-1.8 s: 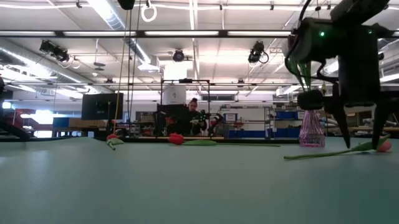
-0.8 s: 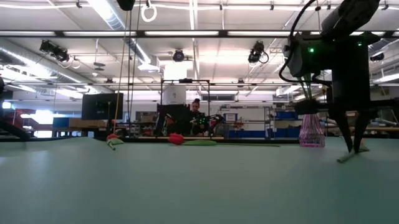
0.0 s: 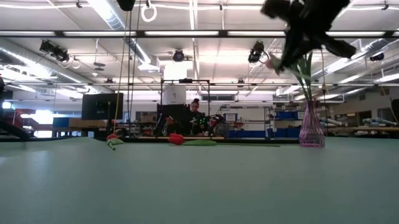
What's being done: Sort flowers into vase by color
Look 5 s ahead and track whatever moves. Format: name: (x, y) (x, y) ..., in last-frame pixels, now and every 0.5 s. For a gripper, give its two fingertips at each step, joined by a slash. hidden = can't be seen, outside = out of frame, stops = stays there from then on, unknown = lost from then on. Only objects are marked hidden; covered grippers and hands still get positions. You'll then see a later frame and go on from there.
pink tulip with green stem: (288, 70) (300, 19) hidden hidden hidden hidden hidden hidden hidden hidden hidden
robot's left gripper: outside outside outside outside outside outside outside (203, 43)/(208, 21) (193, 61)/(198, 40) (166, 84)/(172, 64) (151, 73)/(157, 53)
robot's right gripper: (280, 71)/(281, 71) (275, 10)/(276, 10) outside outside outside outside outside outside (227, 13)/(230, 25) (213, 96)/(218, 97) (211, 126)/(214, 126)

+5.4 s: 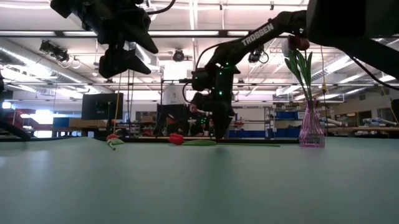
red tulip with green stem: (209, 142) (211, 142) (214, 143) (214, 133) (197, 76) (195, 14) (205, 15) (211, 17) (230, 19) (249, 22) (260, 24)
robot's left gripper: (149, 72)/(156, 52) (151, 74)/(158, 55) (151, 74)/(158, 56) (151, 74)/(159, 56) (162, 69)/(171, 54) (183, 9)/outside outside outside outside outside outside
robot's right gripper: (216, 138)/(219, 138) (214, 143)/(217, 143) (217, 143)/(218, 144) (225, 145)/(226, 145) (202, 74)/(202, 74) (195, 5)/(195, 5) outside outside/(203, 0) outside outside outside

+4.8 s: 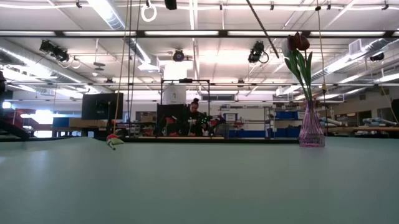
robot's left gripper: outside outside outside (181, 8)/outside (181, 8)/outside (181, 8)/outside (181, 8)/outside (178, 18)/(183, 5) (141, 71)/(152, 64) (114, 112)/(126, 112) (109, 132)/(121, 132)

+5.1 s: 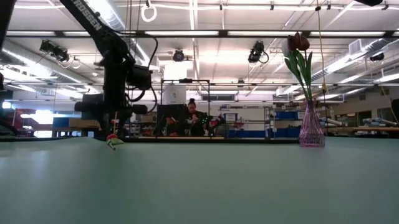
pinkish-red tulip with green stem: (114, 141) (115, 142) (142, 119) (186, 55) (209, 22) (217, 24) (226, 25) (253, 29) hidden hidden hidden
robot's left gripper: (106, 136)/(118, 137) (109, 146)/(113, 146) (127, 134)/(127, 134) (199, 44)/(199, 44) outside outside outside outside outside outside outside

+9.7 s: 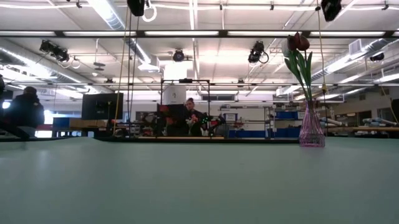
robot's left gripper: outside (161, 2)/(161, 2) (145, 29)/(145, 29) (119, 46)/(119, 46) (114, 52)/(114, 52) (112, 53)/(112, 53) (105, 55)/(105, 55) (105, 60)/(104, 60) stops
robot's right gripper: outside (319, 6)/(319, 6) (319, 11)/(319, 11) (320, 22)/(320, 22) (319, 43)/(318, 43) (317, 50)/(317, 50) (317, 50)/(317, 50) (320, 56)/(319, 56) stops

